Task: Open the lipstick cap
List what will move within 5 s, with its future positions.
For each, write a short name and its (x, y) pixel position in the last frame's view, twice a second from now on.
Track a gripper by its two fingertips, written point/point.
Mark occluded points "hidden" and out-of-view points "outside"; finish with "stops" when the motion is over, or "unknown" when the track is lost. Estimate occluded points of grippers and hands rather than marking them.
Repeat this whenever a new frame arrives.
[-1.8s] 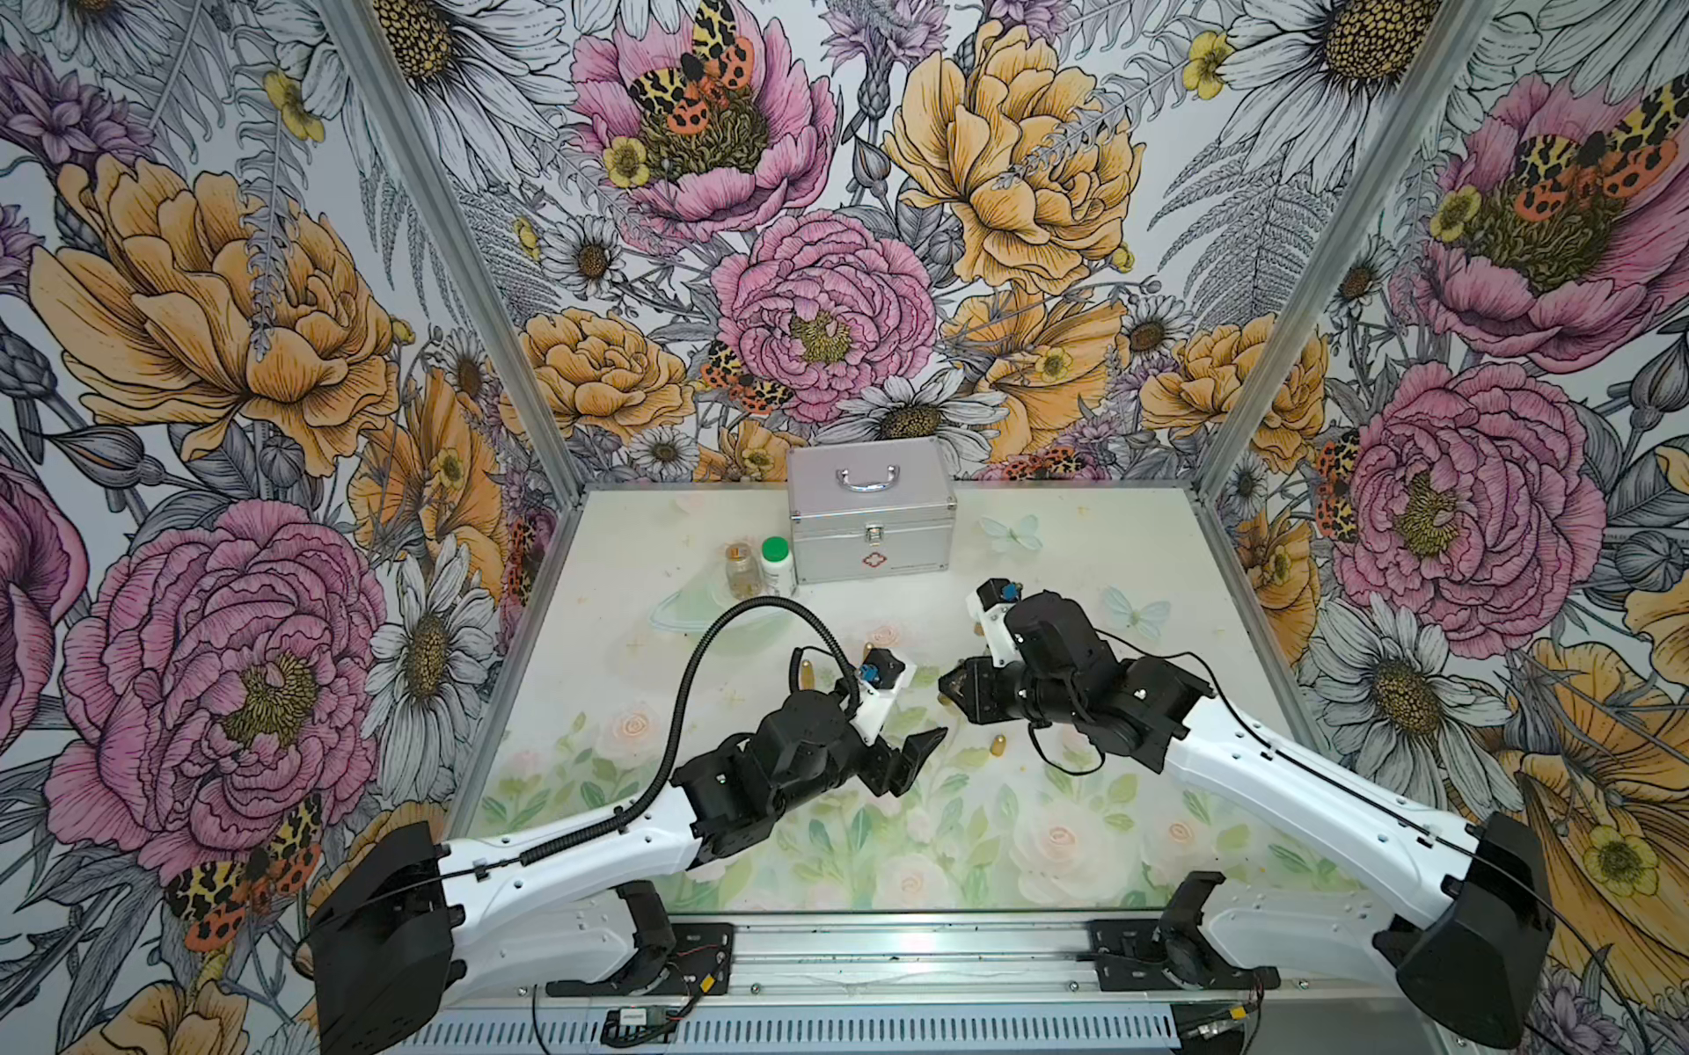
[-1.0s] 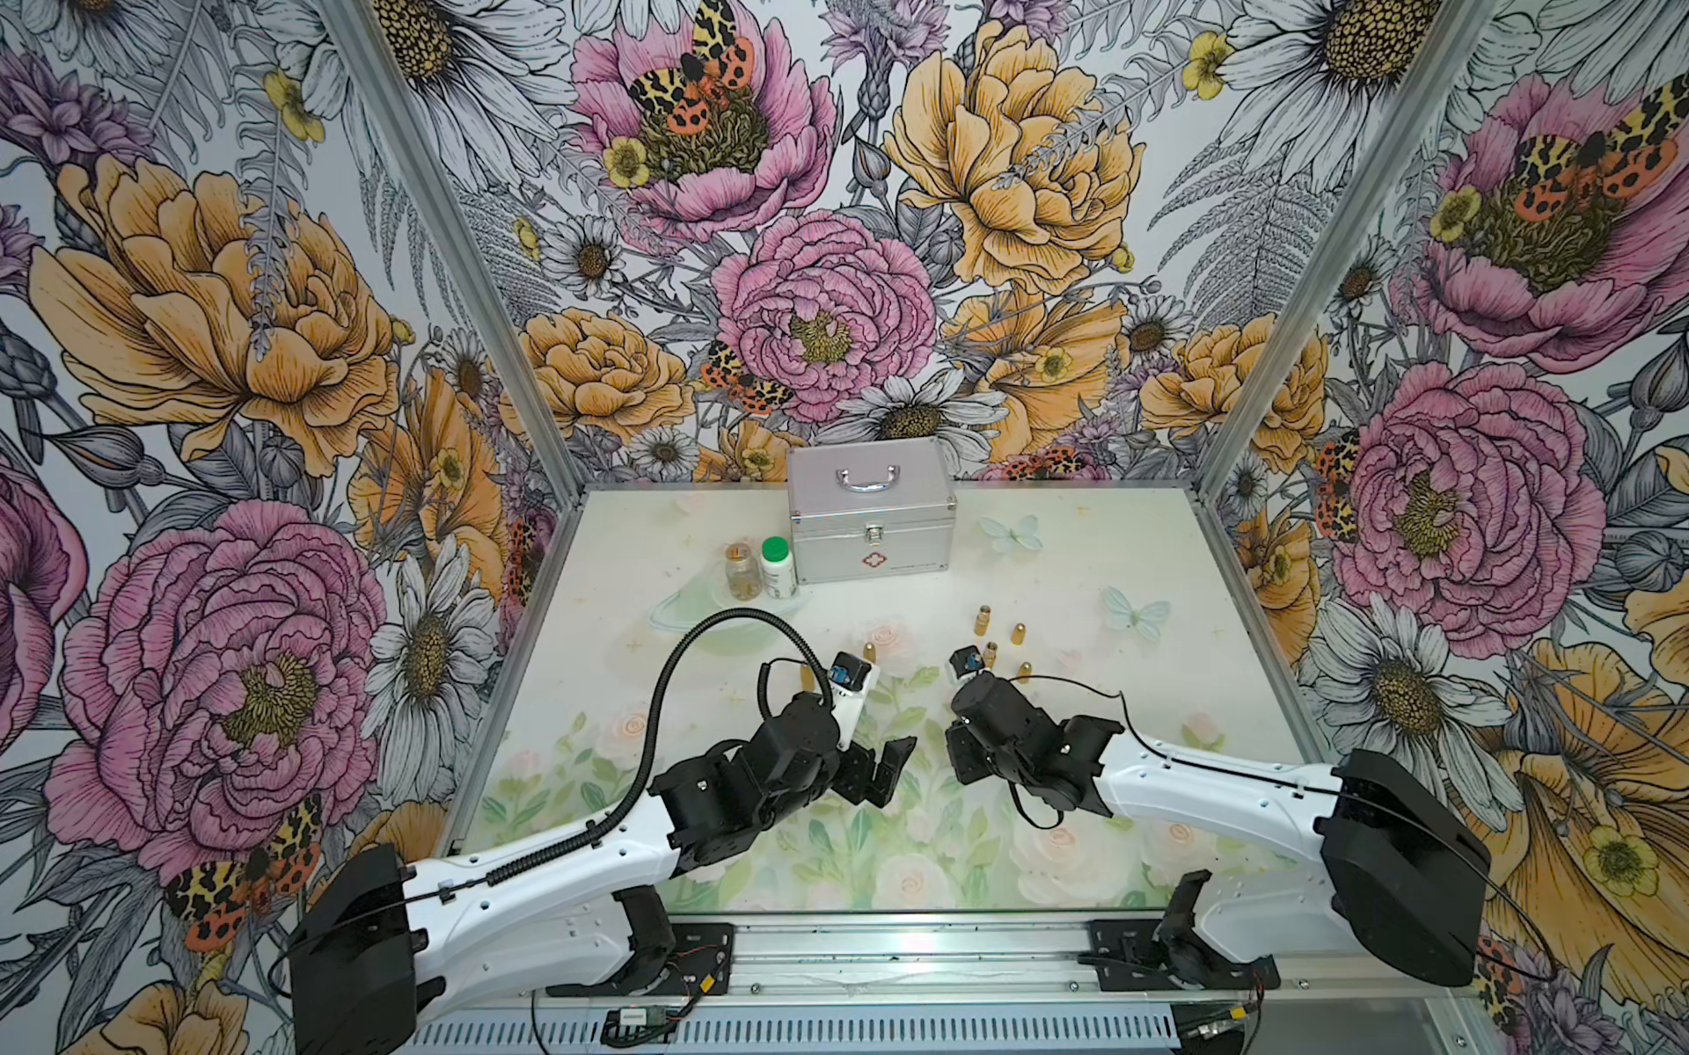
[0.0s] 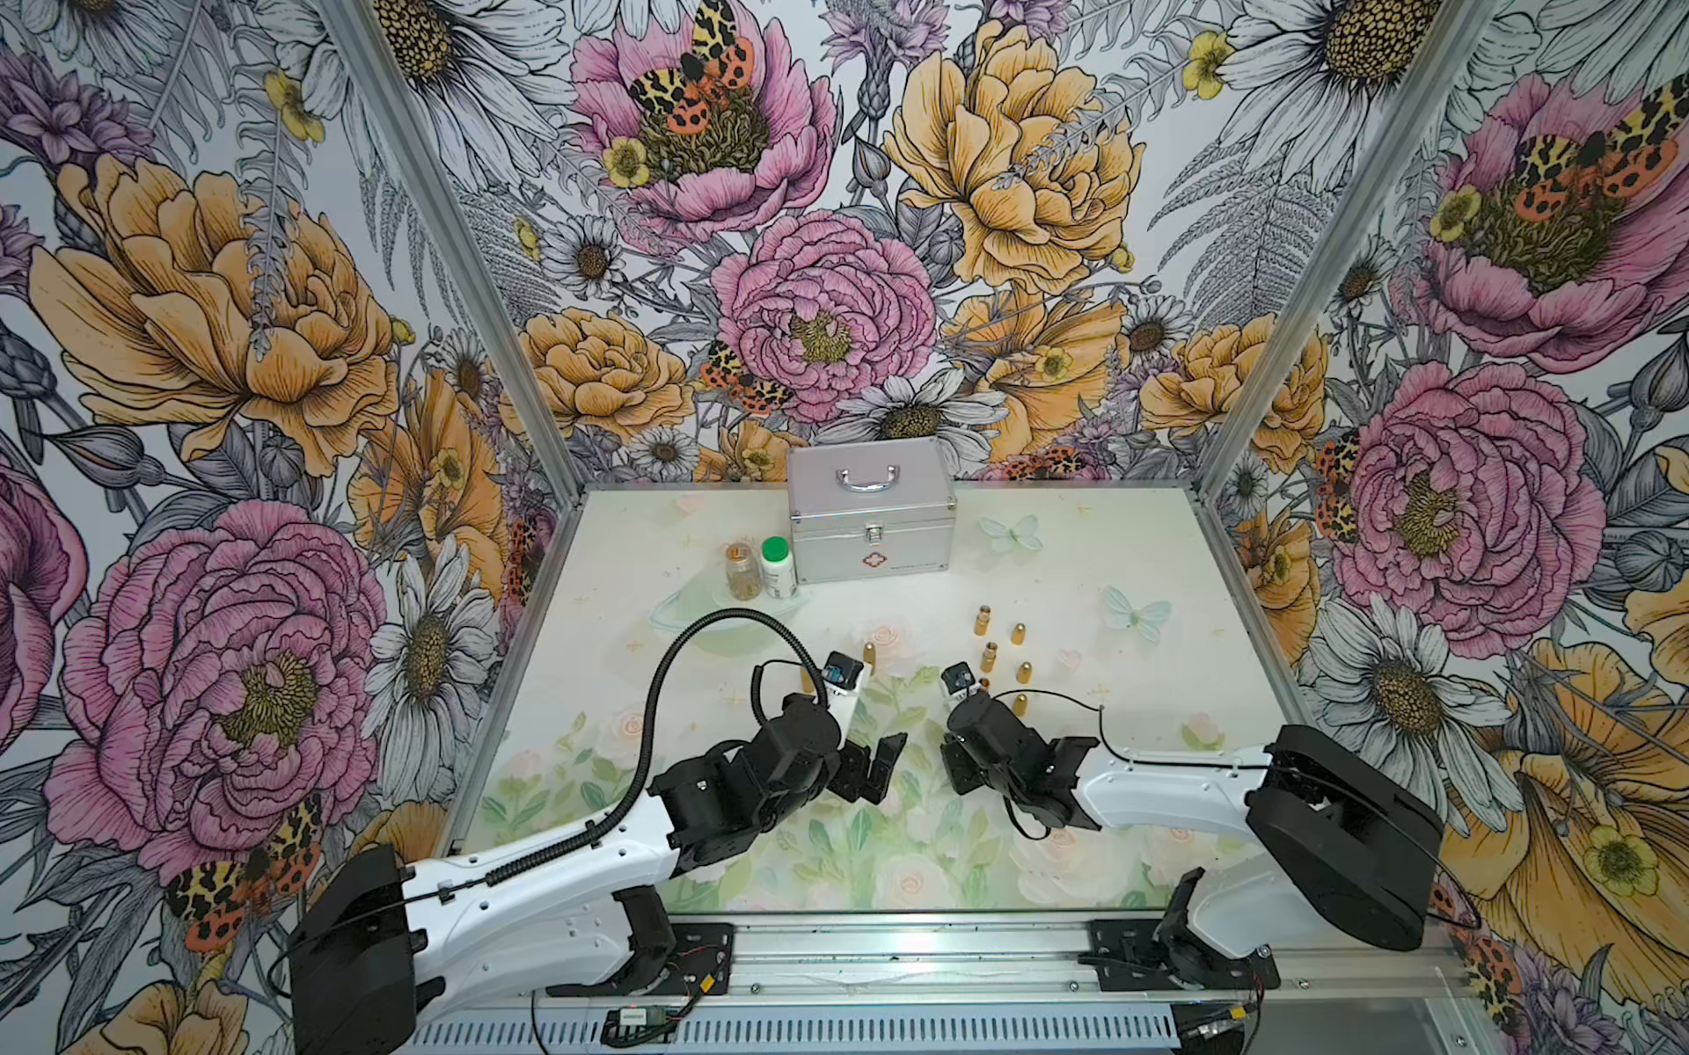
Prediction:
gold lipstick tube: (868, 662) (868, 662) (868, 662) (868, 662) hidden hidden hidden hidden hidden (913, 696) (913, 704)
robot's left gripper: (839, 705)/(904, 739) (837, 705)/(902, 739) (832, 702)/(898, 735) (793, 679)/(862, 698) (764, 673)/(834, 682) (756, 673)/(826, 679) (755, 674)/(825, 679) (755, 675)/(825, 680) (766, 672)/(836, 685) (844, 697)/(899, 735) (890, 710)/(917, 738)
robot's right gripper: (948, 739)/(960, 734) (948, 742)/(964, 735) (943, 736)/(967, 725) (904, 678)/(937, 665) (866, 675)/(902, 666) (857, 661)/(885, 657) (859, 659)/(877, 656) (862, 658)/(874, 656) (887, 641)/(900, 639) (907, 670)/(920, 667) (912, 694)/(924, 692)

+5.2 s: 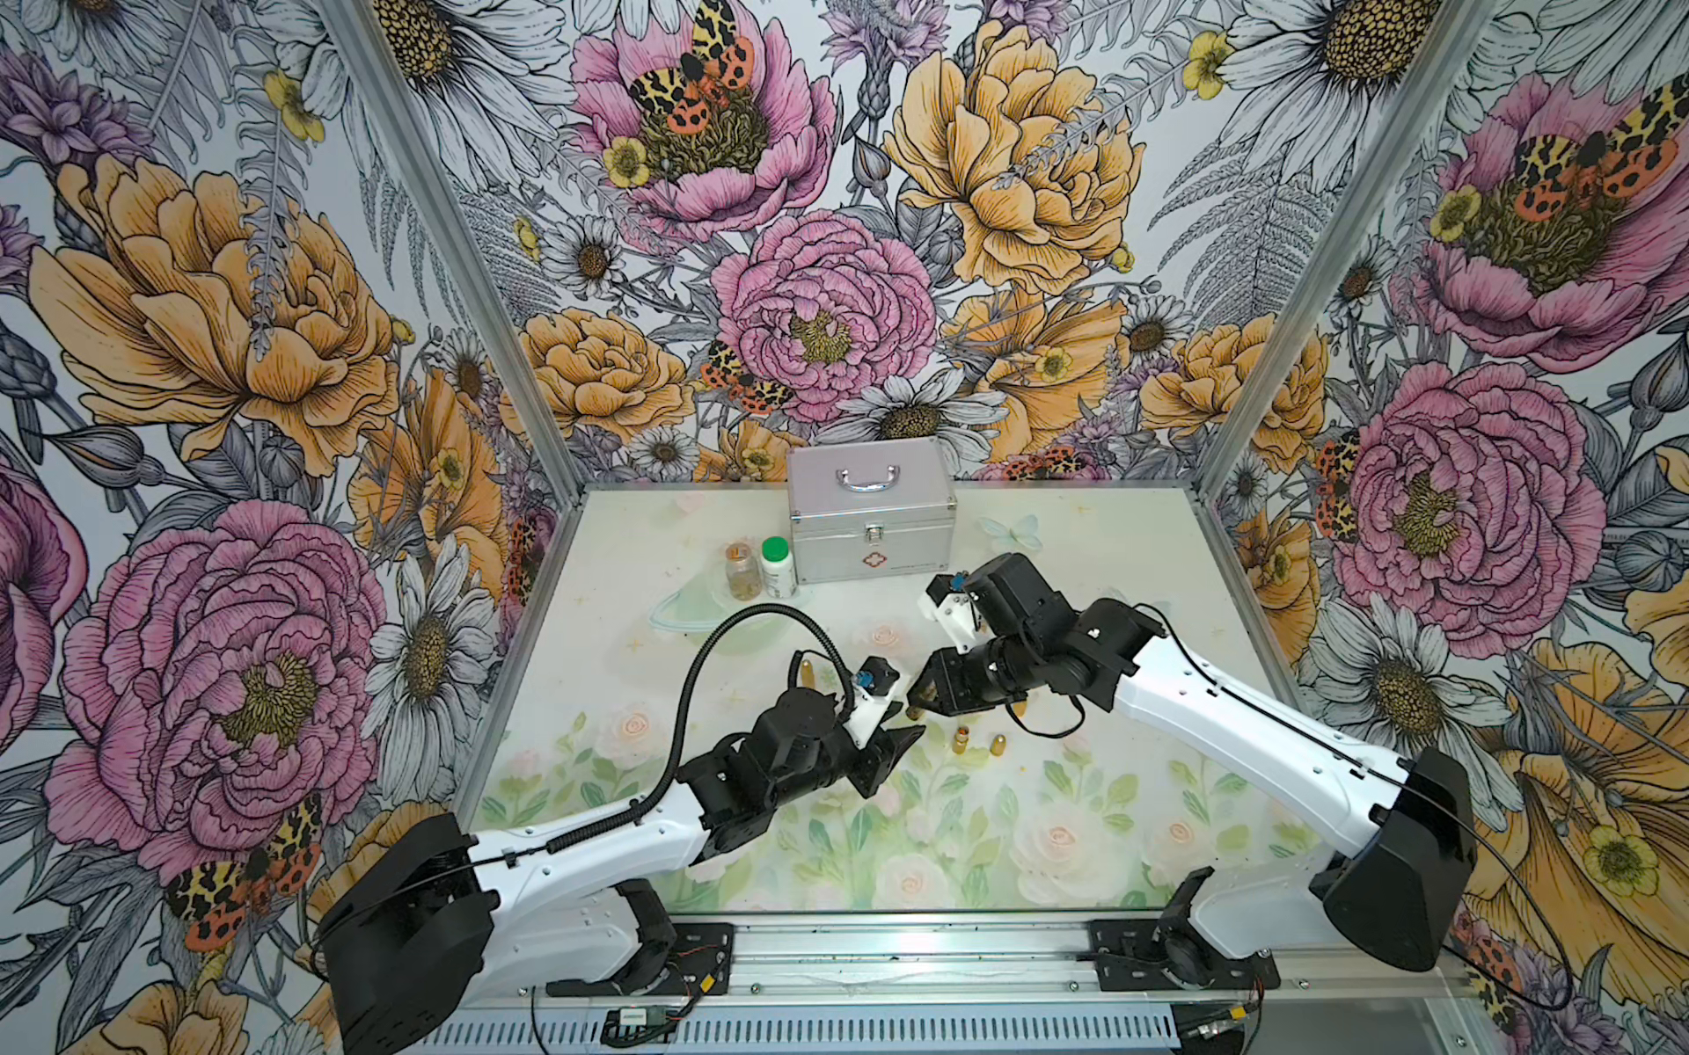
gold lipstick tube: (913, 709) (910, 711) (908, 712) (911, 709) (911, 709) (909, 708) (904, 707) (894, 703) (885, 698) stops
robot's left gripper: (903, 708)/(923, 731) (917, 711)/(928, 724) (919, 712)/(928, 722) (911, 715)/(920, 725) (911, 714)/(920, 725) (911, 713)/(921, 724) (902, 708)/(912, 718) (886, 717)/(897, 727) stops
robot's right gripper: (910, 698)/(923, 696) (907, 701)/(919, 700) (904, 700)/(919, 698) (909, 687)/(931, 684) (912, 686)/(927, 684) (910, 683)/(921, 682) (908, 678)/(918, 677) (935, 644)/(946, 643) (964, 716)/(975, 713) (974, 771)/(985, 766) (965, 780)/(976, 775)

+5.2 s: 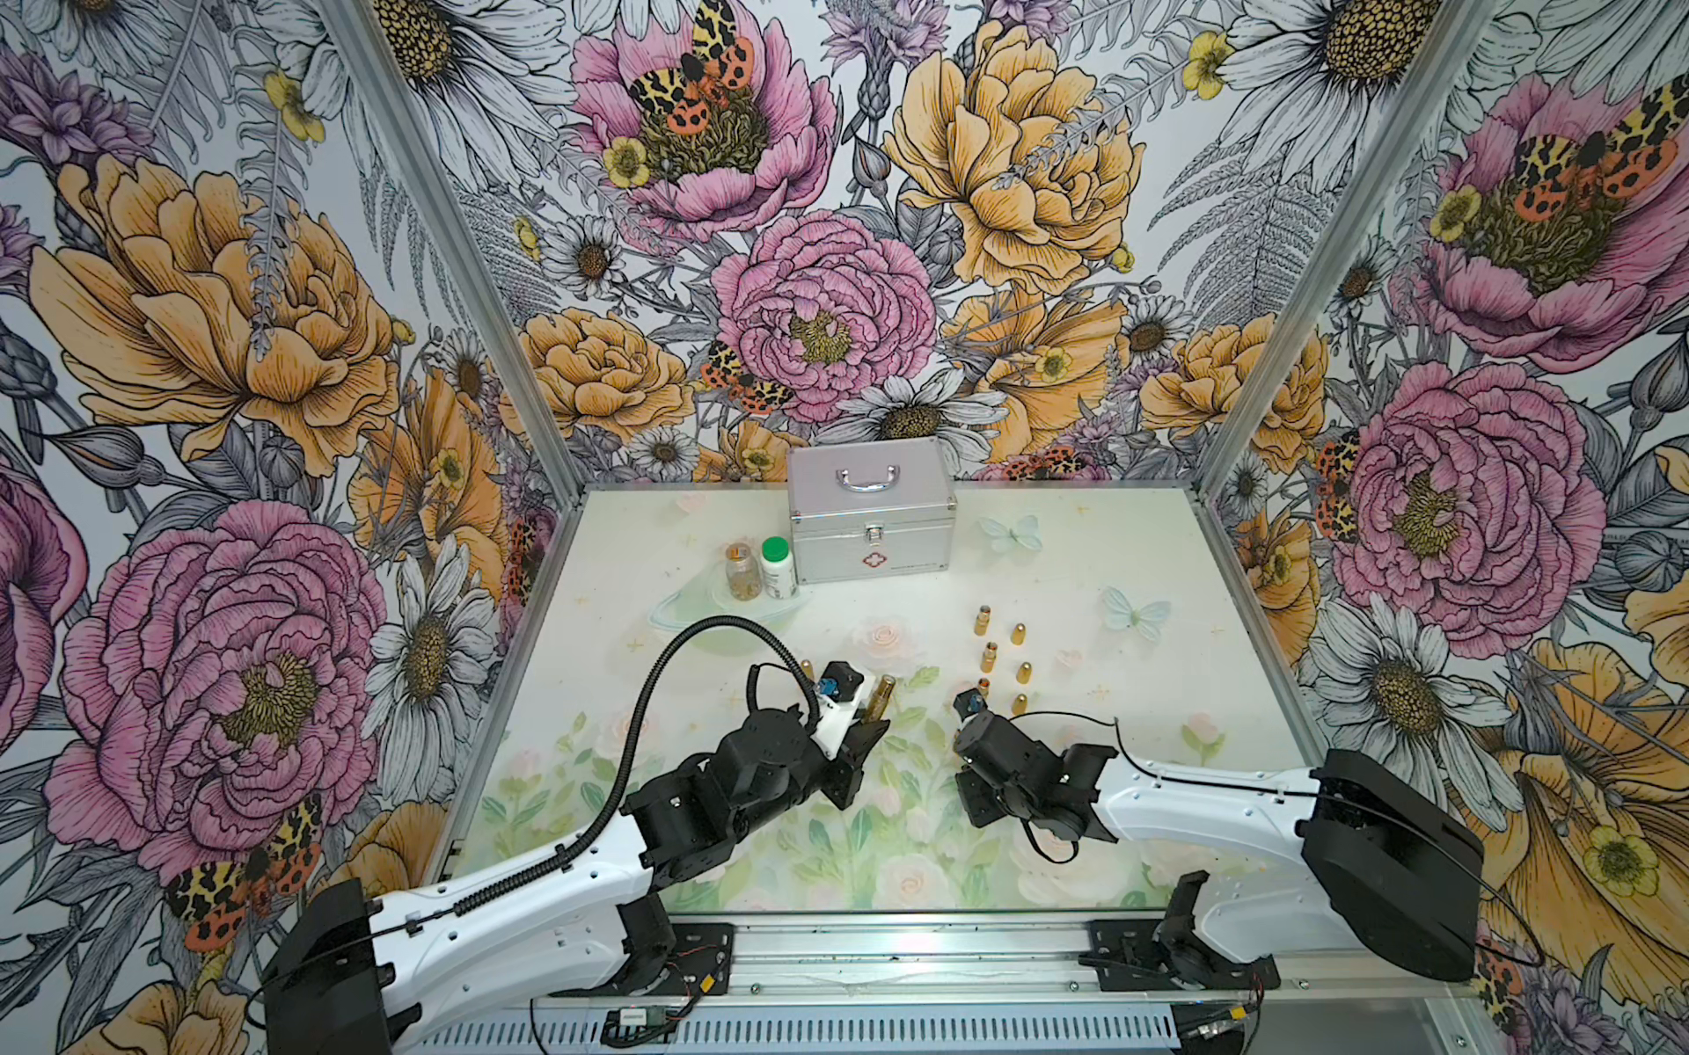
gold lipstick tube: (881, 696) (881, 696) (887, 699) (903, 704) (909, 706) (911, 707) (911, 707) (923, 715) (926, 744) (910, 769) (908, 778)
robot's left gripper: (877, 715)/(887, 725) (877, 715)/(888, 725) (882, 719)/(893, 728) (898, 723)/(908, 733) (906, 721)/(916, 732) (905, 718)/(915, 729) (905, 716)/(916, 728) (863, 693)/(922, 745) (816, 693)/(884, 728) (802, 695)/(871, 721) (796, 693)/(865, 716)
robot's right gripper: (964, 781)/(976, 776) (959, 778)/(981, 768) (930, 725)/(959, 712) (890, 722)/(916, 711) (891, 705)/(907, 702) (896, 707)/(907, 704) (898, 704)/(908, 702) (922, 691)/(933, 686) (926, 747)/(937, 741) (901, 774)/(911, 765) (903, 779)/(914, 769)

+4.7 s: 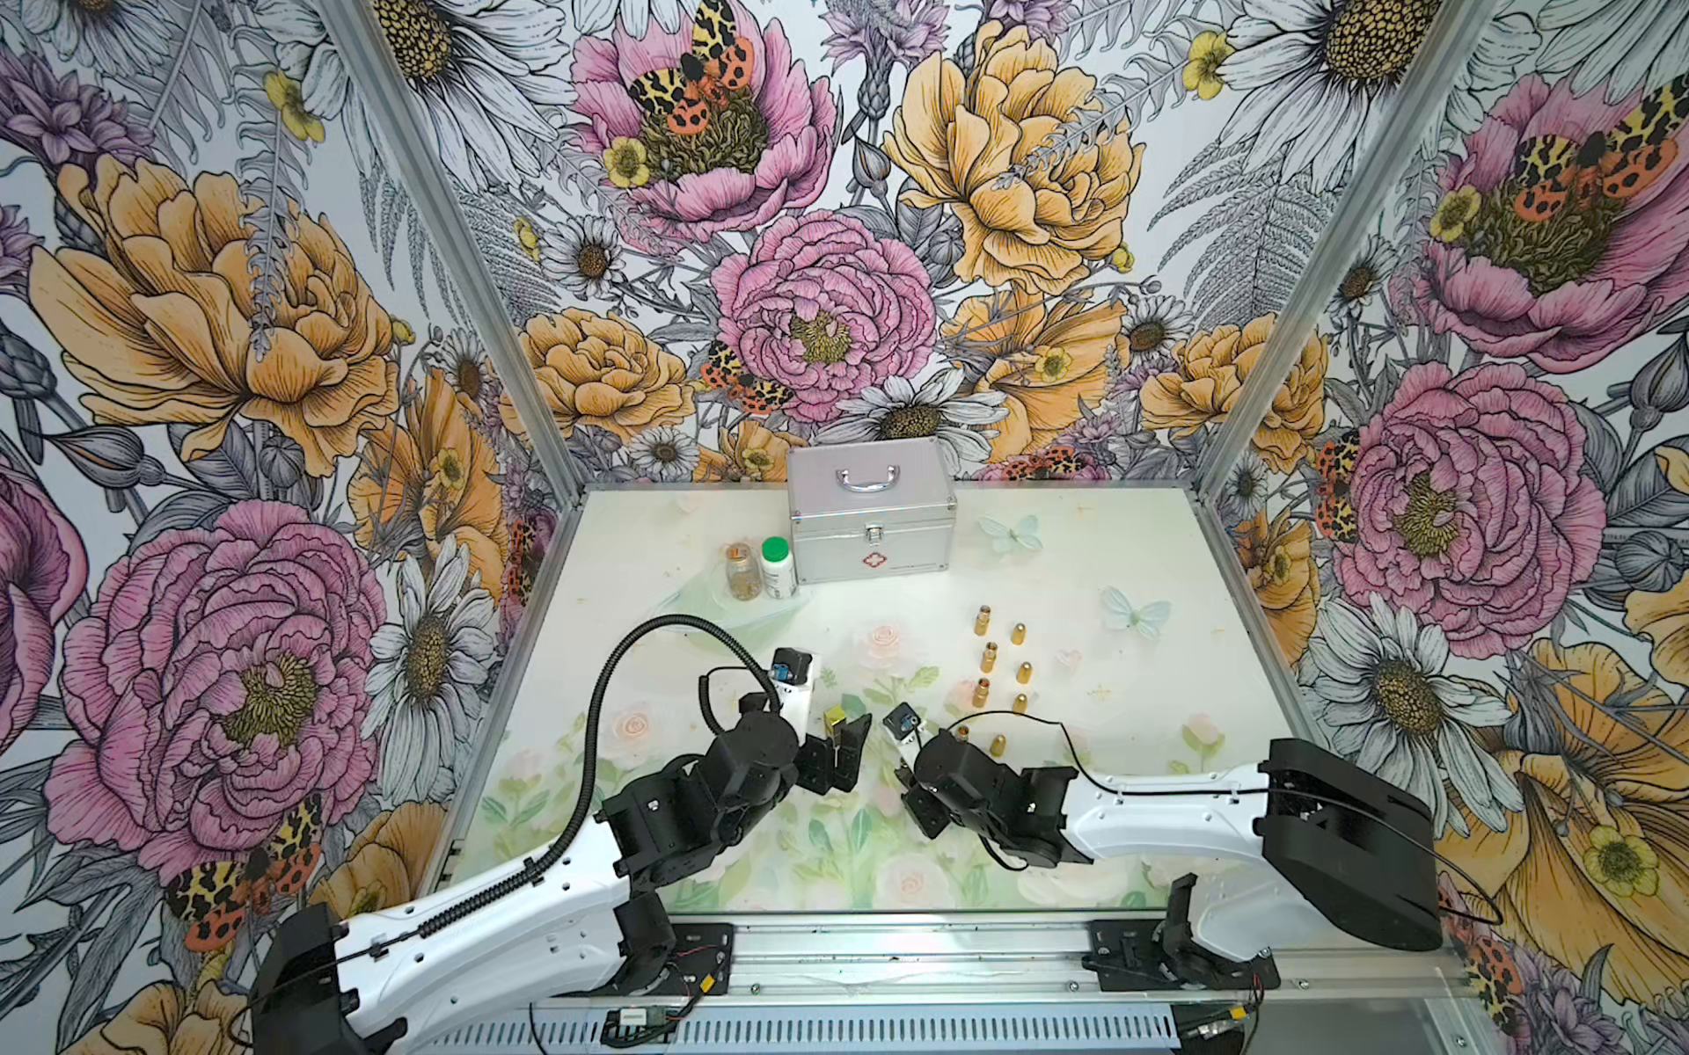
gold lipstick tube: hidden (808, 680) (808, 680) (808, 680) hidden hidden hidden hidden hidden hidden (868, 657)
robot's left gripper: (799, 694)/(868, 719) (793, 691)/(862, 714) (792, 692)/(862, 714) (771, 676)/(842, 692) (709, 672)/(780, 663) (690, 685)/(760, 669) (686, 685)/(756, 669) (686, 685)/(755, 669) (685, 685)/(755, 669) (687, 685)/(757, 669) (739, 680)/(807, 686)
robot's right gripper: (899, 773)/(909, 764) (904, 783)/(916, 771) (905, 788)/(923, 771) (874, 740)/(904, 715) (818, 693)/(853, 677) (796, 681)/(828, 670) (799, 675)/(822, 667) (801, 678)/(817, 672) (803, 673)/(815, 669) (805, 664)/(817, 660) (852, 639)/(864, 636)

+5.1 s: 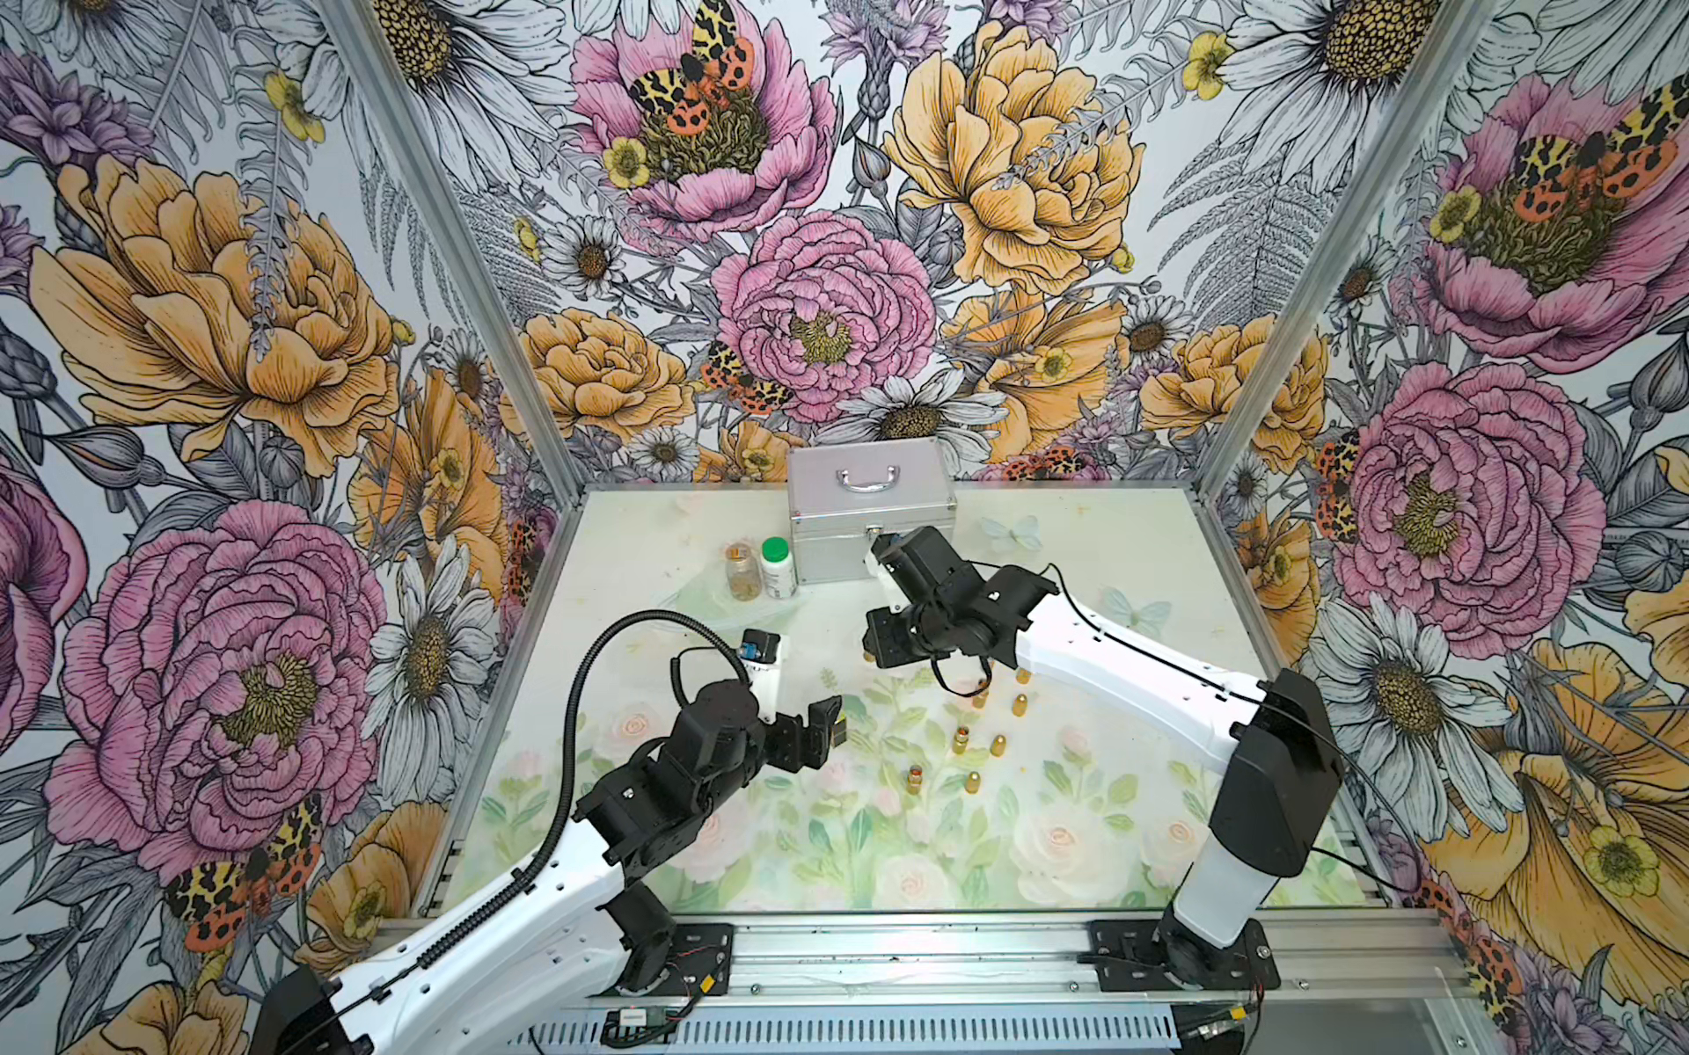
gold lipstick tube: (868, 657) (892, 678) (892, 684) (893, 686) (894, 687) (894, 688) (894, 687) (892, 686) (871, 682) (854, 678) (846, 675)
gold lipstick cap: hidden (903, 662) (905, 668) (906, 669) (907, 667) (908, 665) (907, 663) (905, 660) (926, 620) hidden hidden
robot's left gripper: (775, 682)/(838, 700) (860, 684)/(891, 713) (892, 688)/(906, 704) (897, 690)/(907, 702) (901, 687)/(910, 698) (899, 688)/(908, 699) (896, 696)/(905, 707) (893, 694)/(903, 704) (865, 701)/(876, 710) (853, 693)/(864, 702) (842, 690)/(854, 698)
robot's right gripper: (865, 644)/(877, 641) (891, 666)/(902, 663) (889, 681)/(899, 680) (887, 681)/(898, 679) (889, 682)/(899, 681) (894, 669)/(914, 666) (894, 671)/(908, 669) (894, 668)/(904, 666) (913, 615)/(924, 615) (910, 624)/(923, 623) (910, 642)/(922, 642)

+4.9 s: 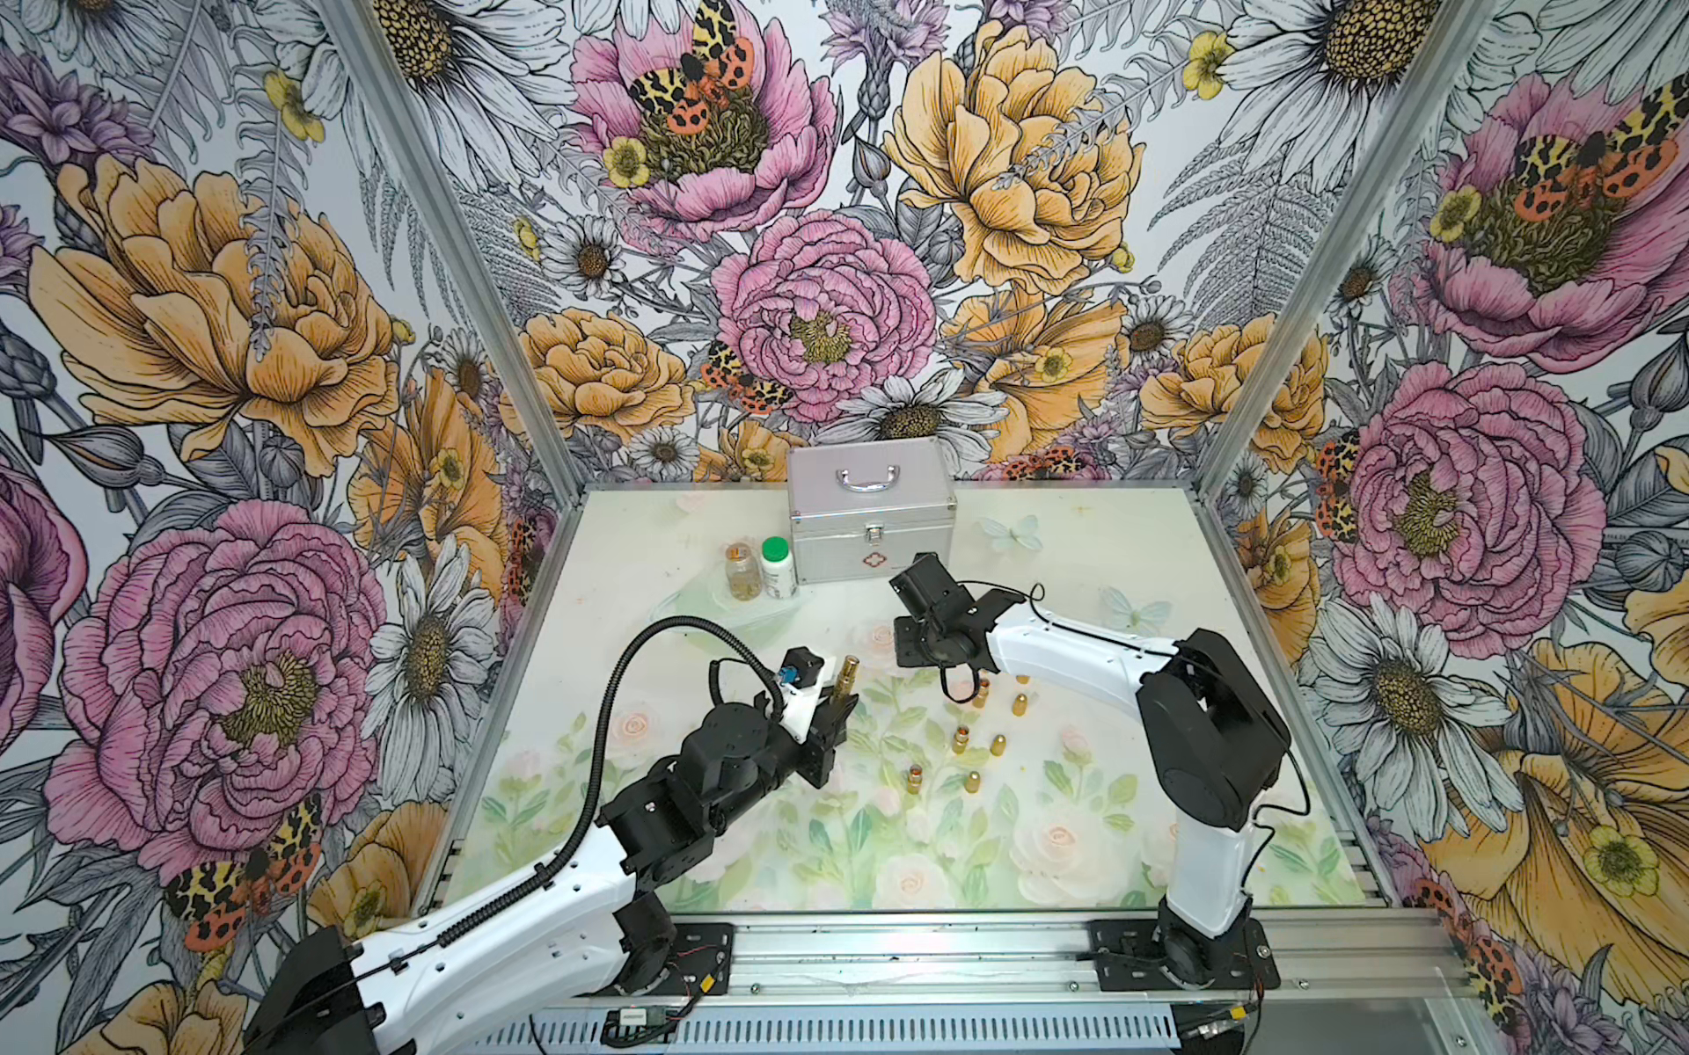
gold lipstick tube: (847, 675) (842, 675) (839, 675) (842, 675) (847, 675) (873, 671) (884, 667) (884, 667) (886, 666) (891, 650) hidden
robot's left gripper: (844, 690)/(856, 698) (837, 691)/(849, 700) (836, 691)/(848, 699) (835, 690)/(847, 698) (840, 691)/(852, 699) (870, 686)/(881, 695) (879, 684)/(890, 694) (881, 685)/(891, 695) (880, 685)/(891, 695) (846, 666)/(895, 703) (784, 673)/(851, 695)
robot's right gripper: (909, 642)/(921, 641) (905, 647)/(918, 647) (901, 653)/(916, 653) (892, 634)/(920, 634) (905, 615)/(937, 614) (891, 670)/(918, 663) (871, 684)/(893, 679) (870, 684)/(883, 681) (872, 681)/(881, 679) (887, 650)/(899, 647) (885, 648)/(898, 646)

